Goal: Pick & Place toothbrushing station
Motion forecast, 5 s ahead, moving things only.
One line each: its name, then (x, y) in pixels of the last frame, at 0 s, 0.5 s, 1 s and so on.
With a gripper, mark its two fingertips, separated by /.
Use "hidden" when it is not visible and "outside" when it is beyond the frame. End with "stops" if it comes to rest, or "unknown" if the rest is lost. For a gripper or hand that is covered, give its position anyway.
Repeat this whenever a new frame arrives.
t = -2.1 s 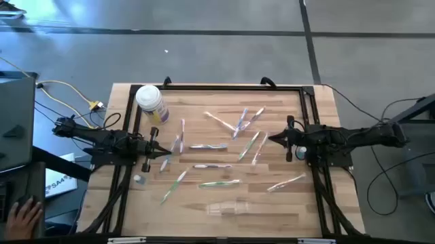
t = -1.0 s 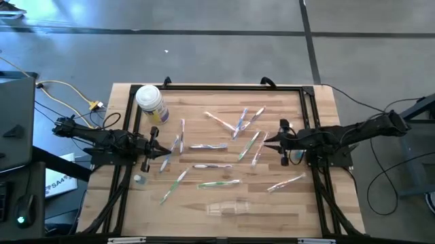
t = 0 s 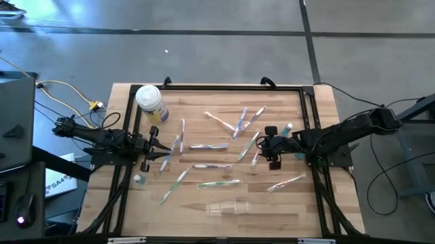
orange and white toothbrush: (260, 148) (260, 148) (260, 150) (262, 153) (262, 155) (263, 156) (262, 163) (269, 180) (265, 196) (255, 204) (247, 206)
robot's right gripper: (258, 154)/(257, 145) (260, 158)/(258, 149) (258, 160)/(256, 151) (260, 159)/(259, 156) (259, 157)/(259, 156) (256, 149)/(256, 149) (255, 163)/(255, 163) (257, 181)/(257, 181) (256, 200)/(256, 200) (246, 204)/(246, 204) (241, 206)/(241, 206)

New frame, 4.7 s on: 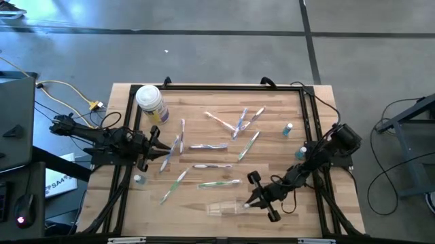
orange and white toothbrush: (250, 206) (245, 205) (245, 205) (247, 202) (244, 201) (241, 199) (240, 199) (239, 197) stops
robot's left gripper: (171, 150)/(170, 154) (175, 151)/(174, 155) (180, 152)/(179, 156) stops
robot's right gripper: (244, 208)/(244, 208) (240, 207)/(240, 207) (240, 205)/(240, 205) (245, 202)/(244, 202) (240, 200)/(240, 200) (236, 198)/(236, 198) (236, 198)/(235, 196) (234, 196)/(234, 195) (234, 196)/(232, 189) (242, 194)/(240, 186) (263, 198)/(260, 190)

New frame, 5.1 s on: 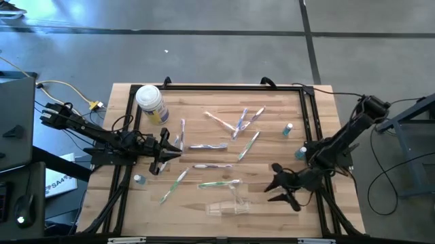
orange and white toothbrush: (286, 182) (286, 182) (286, 182) (285, 181) (279, 181) (282, 179) (285, 180) (285, 184) (280, 191) (267, 203) (255, 209)
robot's right gripper: (268, 201)/(265, 194) (279, 196)/(276, 189) (283, 188)/(282, 181) (280, 185)/(279, 178) (276, 181)/(276, 181) (276, 177)/(276, 176) (281, 182)/(281, 181) (282, 179)/(282, 179) (269, 202)/(269, 201) (256, 210)/(256, 209) (248, 205)/(248, 204)

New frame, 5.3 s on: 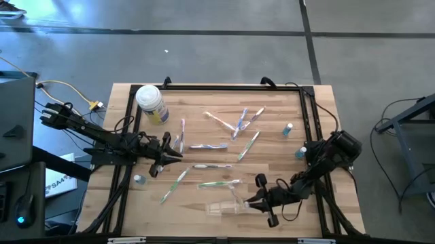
orange and white toothbrush: (248, 207) (243, 202) (242, 200) (241, 199) (241, 198) stops
robot's left gripper: (182, 157)/(181, 161) (182, 157)/(181, 161) (182, 156)/(181, 160) (182, 157)/(181, 160) (182, 157)/(181, 161) (182, 157)/(181, 161) (182, 158)/(181, 161) (190, 153)/(189, 157) (196, 150)/(196, 153) (200, 138)/(201, 145) (199, 134)/(200, 147)
robot's right gripper: (244, 205)/(244, 204) (240, 200)/(240, 199) (239, 199)/(239, 198) (239, 200)/(239, 198) (239, 201)/(238, 194) (240, 199)/(240, 191) (247, 200)/(247, 192) (253, 203)/(252, 194) stops

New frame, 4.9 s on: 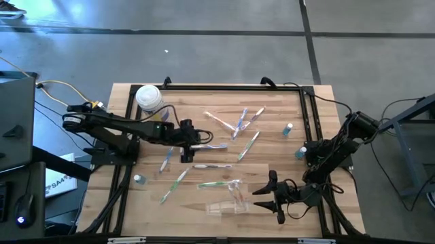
blue and white toothbrush: (209, 146) (209, 146) (209, 146) (209, 147) (208, 147) (206, 139) (206, 154) (219, 192) (237, 203) (241, 201) (246, 198)
robot's left gripper: (200, 135)/(200, 148) (201, 135)/(201, 146) (201, 139)/(200, 151) (200, 145)/(200, 151) (199, 148)/(199, 149) (198, 140)/(199, 141) (201, 158)/(201, 159) (220, 195)/(220, 196) (234, 202)/(234, 203) (241, 194)/(241, 195) (241, 193)/(241, 194)
robot's right gripper: (254, 204)/(253, 195) (254, 204)/(253, 196) (254, 205)/(253, 197) (255, 208)/(253, 200) (255, 208)/(253, 200) (255, 208)/(253, 199) (259, 207)/(257, 198) (259, 213)/(256, 197) (255, 213)/(252, 192) (250, 210)/(247, 189) (248, 201)/(247, 196)

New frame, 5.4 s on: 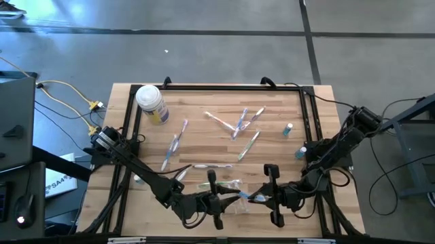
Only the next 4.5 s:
blue and white toothbrush: (249, 196) (263, 191) (276, 201) (265, 201) (250, 198) (242, 197) stops
robot's left gripper: (241, 191)/(241, 197) (239, 187)/(242, 203) (220, 181)/(224, 197) (201, 168)/(205, 183) (199, 172)/(203, 186) (199, 175)/(203, 189) stops
robot's right gripper: (248, 200)/(248, 200) (261, 198)/(261, 198) (274, 204)/(274, 203) (251, 197)/(251, 197) (240, 199)/(240, 199) (237, 198)/(237, 197) (240, 199)/(240, 193) (252, 202)/(251, 191) (275, 176)/(277, 166) (290, 151)/(295, 144)

